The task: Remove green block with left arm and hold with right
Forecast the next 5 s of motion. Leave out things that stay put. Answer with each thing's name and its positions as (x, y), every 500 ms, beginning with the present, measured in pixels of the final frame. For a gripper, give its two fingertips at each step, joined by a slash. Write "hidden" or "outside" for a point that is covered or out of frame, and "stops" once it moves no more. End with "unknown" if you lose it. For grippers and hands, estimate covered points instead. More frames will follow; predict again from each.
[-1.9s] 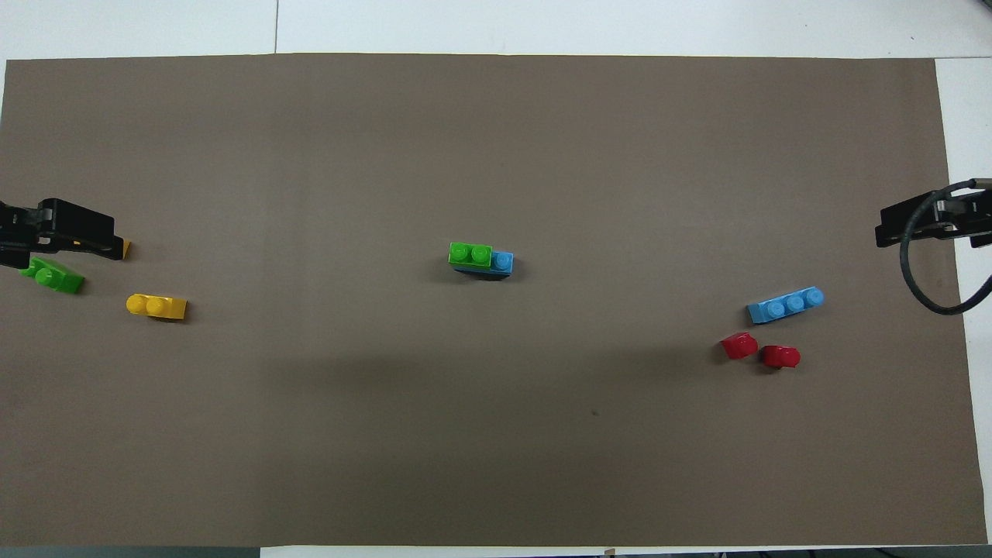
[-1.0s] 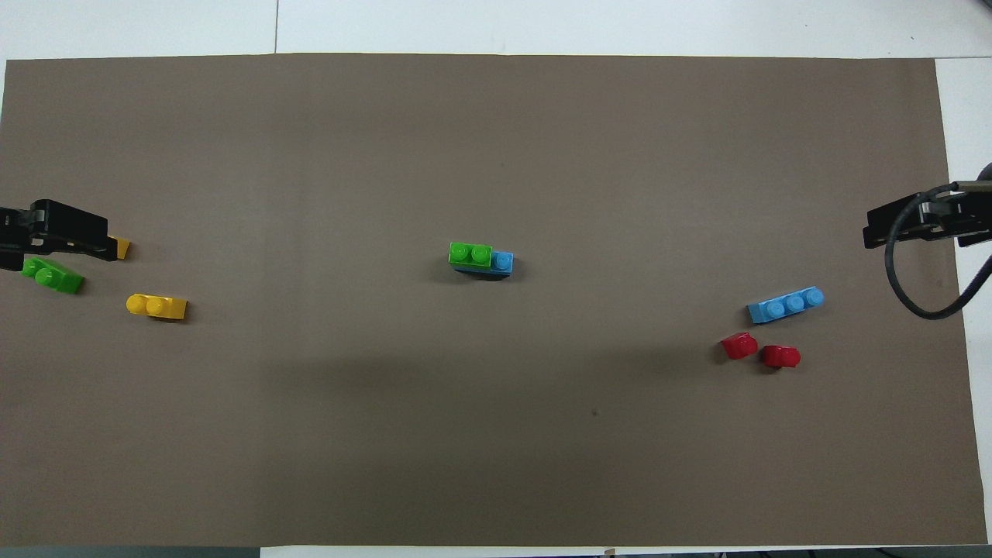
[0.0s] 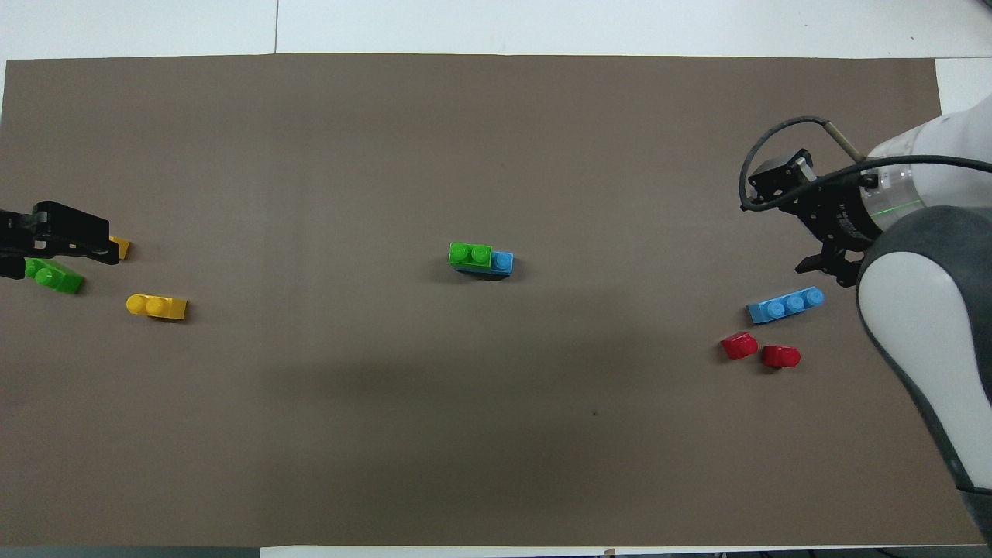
robot's left gripper: (107, 253)/(18, 267) (145, 274)/(58, 300) (233, 285)/(161, 333) (301, 267)/(262, 336) (337, 260)/(321, 333) (402, 264)/(400, 331) (427, 255)/(433, 320) (447, 239)/(454, 301) (461, 227)/(467, 284) stops
robot's right gripper: (800, 262)/(748, 206) (688, 267)/(664, 201) (608, 281)/(597, 216) (571, 292)/(570, 230) (539, 309)/(537, 250) (529, 304)/(530, 247) (531, 294)/(531, 238) (522, 290)/(523, 235) (511, 292)/(512, 238) (507, 292)/(507, 240) (512, 289)/(510, 246)

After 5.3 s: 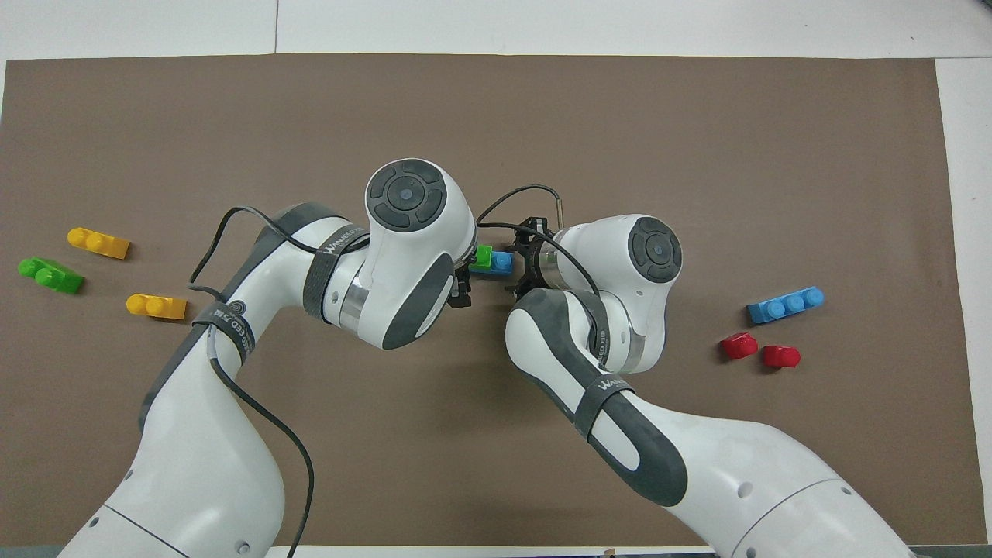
green block: (471, 254) (470, 260) (470, 263) (473, 263) (466, 254) (399, 232) (304, 229) (215, 241) (193, 247) stops
long blue block: (484, 263) (483, 265) (482, 267) (484, 267) (485, 266) (485, 264) (494, 262) (517, 254) (601, 233) (684, 223) (699, 226)
robot's left gripper: (456, 229)/(463, 285) (457, 229)/(464, 284) (457, 230)/(463, 283) (463, 250)/(465, 271) (462, 249)/(463, 270) (381, 216)/(384, 239) (296, 207)/(294, 232) (211, 225)/(201, 247) (168, 234)/(154, 253) (182, 226)/(170, 243) (189, 224)/(177, 241)
robot's right gripper: (511, 286)/(510, 249) (509, 277)/(508, 257) (509, 277)/(508, 258) (512, 275)/(510, 255) (512, 274)/(510, 254) (513, 274)/(511, 254) (514, 274)/(512, 254) (541, 265)/(538, 245) (656, 224)/(649, 204) (716, 225)/(709, 206) (724, 228)/(717, 210)

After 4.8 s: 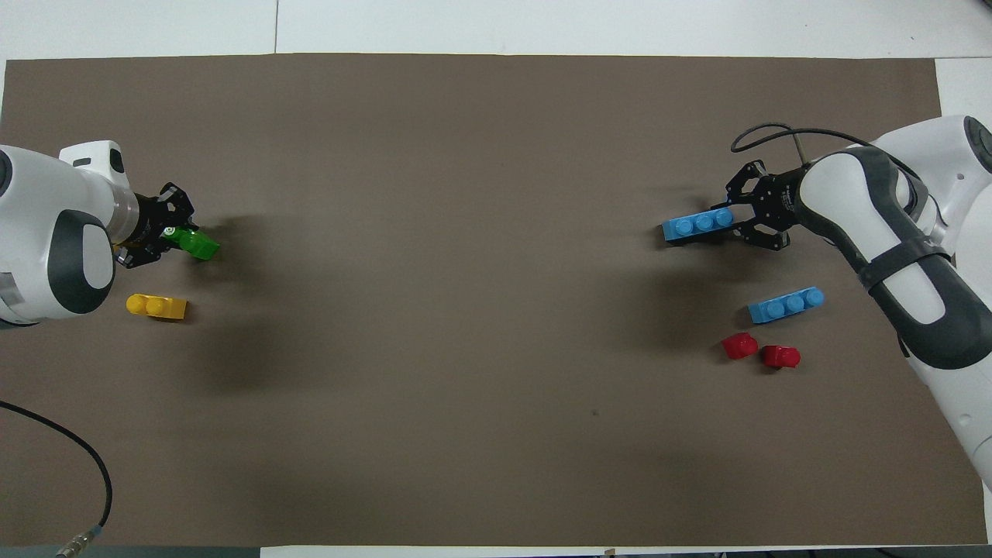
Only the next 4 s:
robot's left gripper: (189, 224)/(177, 241) (196, 223)/(175, 247) (188, 204)/(147, 244) (157, 220)/(98, 250) (105, 271)/(27, 285) (72, 250)/outside (88, 254)/outside (89, 262)/(0, 272) (89, 262)/(0, 271)
robot's right gripper: (720, 227)/(714, 208) (723, 228)/(717, 210) (724, 229)/(717, 209) (733, 240)/(716, 191) (744, 230)/(724, 180) (793, 228)/(753, 181) (871, 227)/(802, 209) (910, 239)/(829, 238) (939, 253)/(854, 252)

